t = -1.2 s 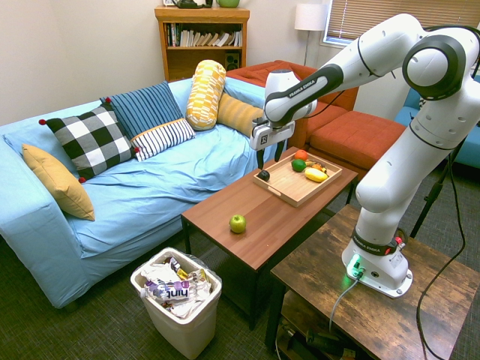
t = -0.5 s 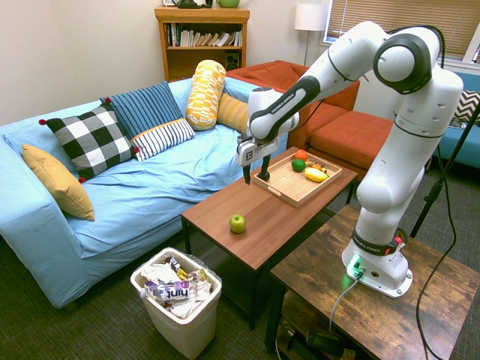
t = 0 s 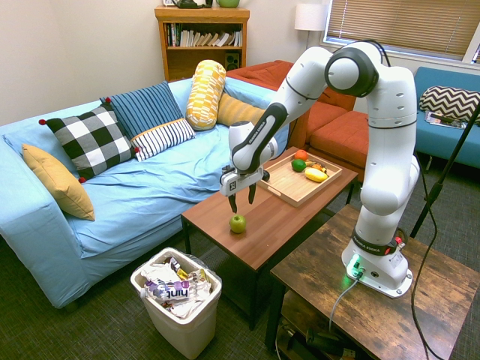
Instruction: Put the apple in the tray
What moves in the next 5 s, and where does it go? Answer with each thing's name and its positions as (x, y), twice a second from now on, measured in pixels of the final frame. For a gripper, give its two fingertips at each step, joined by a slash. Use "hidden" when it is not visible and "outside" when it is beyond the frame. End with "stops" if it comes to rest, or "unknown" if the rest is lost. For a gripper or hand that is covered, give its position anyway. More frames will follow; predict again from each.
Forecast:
green apple: (238, 223) (238, 223) (238, 223) (241, 212) (247, 193) (261, 179) (281, 167) (288, 171) (291, 175) stops
robot gripper: (235, 213)/(251, 204) (233, 226)/(249, 217) (233, 231)/(248, 222) (236, 220)/(251, 212) (242, 200)/(256, 193) (256, 185)/(270, 180) (275, 173)/(289, 169) (283, 176)/(296, 172) (286, 180)/(299, 176) (286, 181)/(299, 178) (284, 176)/(300, 173)

